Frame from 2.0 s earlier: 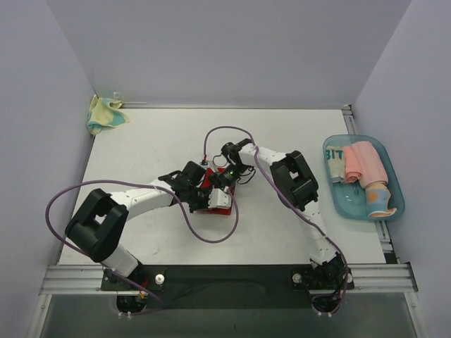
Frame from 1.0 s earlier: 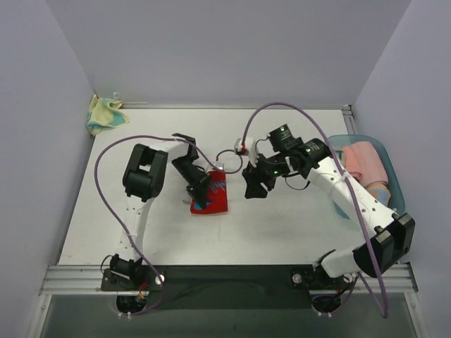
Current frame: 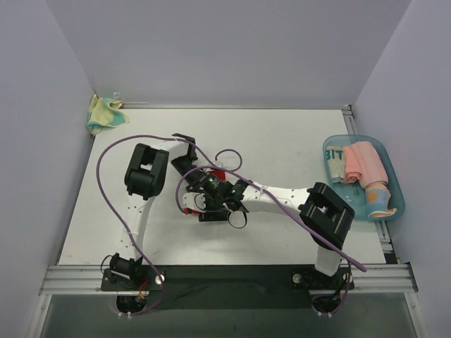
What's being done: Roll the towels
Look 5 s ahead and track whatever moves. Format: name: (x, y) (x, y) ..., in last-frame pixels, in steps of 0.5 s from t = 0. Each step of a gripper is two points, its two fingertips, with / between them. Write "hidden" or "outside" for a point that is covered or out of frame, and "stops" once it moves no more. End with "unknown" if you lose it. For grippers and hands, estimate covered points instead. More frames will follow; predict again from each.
red towel with blue pattern: (209, 192) (209, 192) (211, 192) (212, 192) (213, 192) (215, 193) (215, 197) (213, 204) hidden hidden (210, 202)
robot's left gripper: (205, 208)/(205, 208) (203, 205)/(205, 205) (174, 177)/(177, 178) (170, 181)/(174, 193) (199, 196)/(198, 213) (208, 196)/(206, 211) (211, 202)/(210, 206) (208, 211)/(208, 214) (208, 208)/(208, 209) (208, 209)/(208, 210) (204, 207)/(205, 207)
robot's right gripper: (215, 215)/(214, 202) (214, 207)/(214, 201) (216, 210)/(216, 204) (216, 207)/(216, 203) (217, 206)/(217, 204) (217, 206)/(218, 204) (221, 202)/(222, 199) (253, 170)/(258, 162) (246, 212)/(248, 196) (217, 219)/(215, 202) (213, 208)/(212, 204)

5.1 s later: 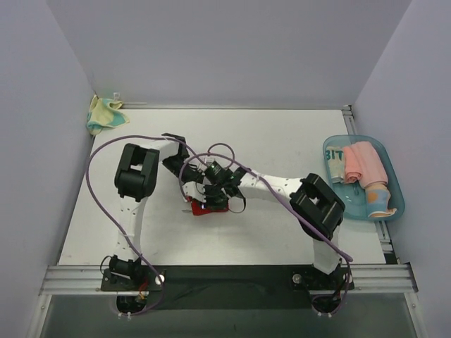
red towel with blue pattern: (210, 202) (211, 204) (213, 206) (215, 207) (217, 208) (217, 209) (216, 210) (215, 214) (213, 217) (213, 215) (239, 203)
robot's left gripper: (202, 204)/(203, 204) (159, 174)/(162, 178) (183, 206)/(184, 224) (209, 204)/(207, 219) (213, 210)/(212, 213) (210, 208)/(209, 212) (211, 205)/(211, 207) (210, 213)/(210, 214) (210, 212)/(210, 213) (209, 211)/(210, 211) (184, 181)/(186, 185)
robot's right gripper: (212, 208)/(212, 204) (212, 210)/(212, 207) (213, 211)/(214, 210) (216, 213)/(216, 213) (219, 212)/(220, 211) (250, 171)/(253, 166) (249, 208)/(250, 198) (225, 214)/(225, 199) (219, 223)/(217, 207) (217, 217)/(216, 211) (225, 222)/(226, 216)

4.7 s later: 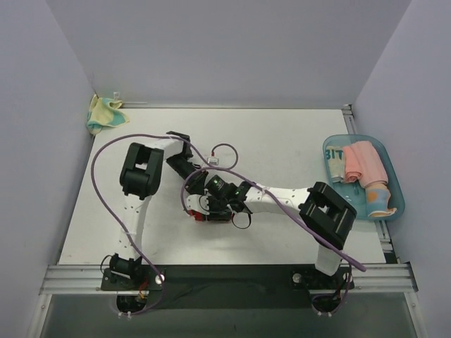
red towel with blue pattern: (213, 213) (257, 195) (297, 182) (319, 187) (340, 192) (345, 195) stops
robot's left gripper: (204, 204)/(204, 204) (183, 174)/(186, 183) (198, 178)/(202, 193) (200, 179)/(206, 193) (199, 179)/(206, 193) (198, 179)/(206, 193) (198, 180)/(206, 194) (197, 179)/(205, 193) (151, 136)/(169, 146) (119, 122)/(135, 133) (106, 120)/(118, 134)
robot's right gripper: (216, 218)/(215, 211) (237, 211)/(240, 206) (313, 187)/(319, 184) (363, 201)/(370, 200) (352, 199)/(358, 198) (339, 201)/(345, 201) (332, 203)/(345, 204) (335, 196)/(355, 197) (329, 173)/(355, 167) (298, 178)/(322, 167) (294, 180)/(317, 169)

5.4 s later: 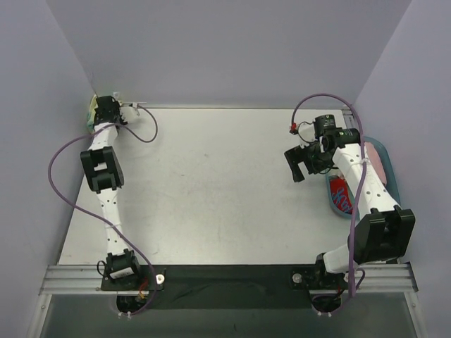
yellow and teal towel: (105, 115) (139, 138) (214, 186) (227, 196) (226, 196) (225, 196) (225, 196) (225, 192) (227, 186) (229, 172) (205, 166)
robot's left gripper: (101, 112)/(106, 123) (136, 133)/(136, 133) (207, 185)/(211, 198) (206, 182)/(208, 198) (217, 166)/(221, 177) (214, 163)/(220, 175) (221, 164)/(226, 178) (215, 164)/(219, 174) (200, 153)/(200, 153) (183, 140)/(183, 140) (150, 144)/(150, 144)
robot's right gripper: (295, 180)/(317, 169) (294, 176)/(318, 165) (291, 189)/(313, 179) (278, 200)/(294, 195) (273, 187)/(286, 184) (252, 169)/(263, 169) (250, 173)/(252, 173) (252, 175)/(253, 176) (262, 171)/(263, 171) (271, 167)/(272, 167) (289, 152)/(291, 152)

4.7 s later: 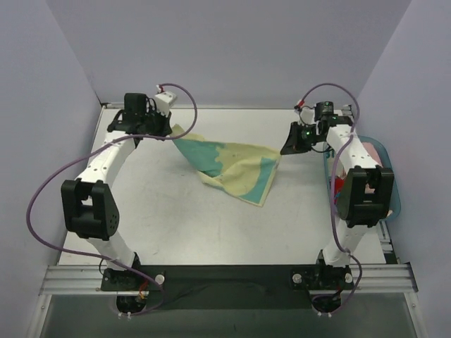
yellow and teal towel: (230, 166) (192, 166) (179, 178) (177, 179) (180, 173) (203, 144) (207, 124) (211, 181) (216, 186) stops
robot's left gripper: (171, 130)/(171, 130) (150, 175)/(150, 175) (146, 196)/(146, 196) (143, 198)/(143, 198) (143, 188)/(143, 188) (145, 137)/(145, 137) (145, 120)/(145, 120) (152, 206)/(154, 207) (143, 194)/(147, 198) (162, 206)/(163, 206) (160, 208)/(160, 208)
robot's right gripper: (280, 153)/(282, 153) (290, 171)/(291, 170) (249, 176)/(258, 172) (229, 172)/(240, 168) (228, 179)/(230, 179) (263, 121)/(264, 122) (270, 112)/(271, 112) (273, 199)/(274, 199) (285, 185)/(292, 183) (274, 207)/(278, 206) (275, 207)/(279, 206)

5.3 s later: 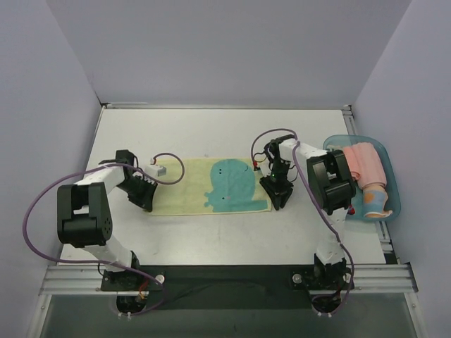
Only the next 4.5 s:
robot's left gripper: (150, 208)/(151, 209) (149, 206)/(154, 209) (145, 210)/(148, 212) (146, 205)/(152, 209) (149, 161)/(154, 164) (149, 160)/(155, 162) (147, 158)/(153, 161) (149, 155)/(155, 158) (153, 156)/(159, 160) (156, 158)/(156, 158)
robot's right gripper: (277, 209)/(282, 207) (269, 193)/(275, 190) (263, 206)/(267, 204) (261, 206)/(270, 200) (274, 149)/(281, 147) (263, 158)/(270, 157) (261, 161)/(266, 160) stops

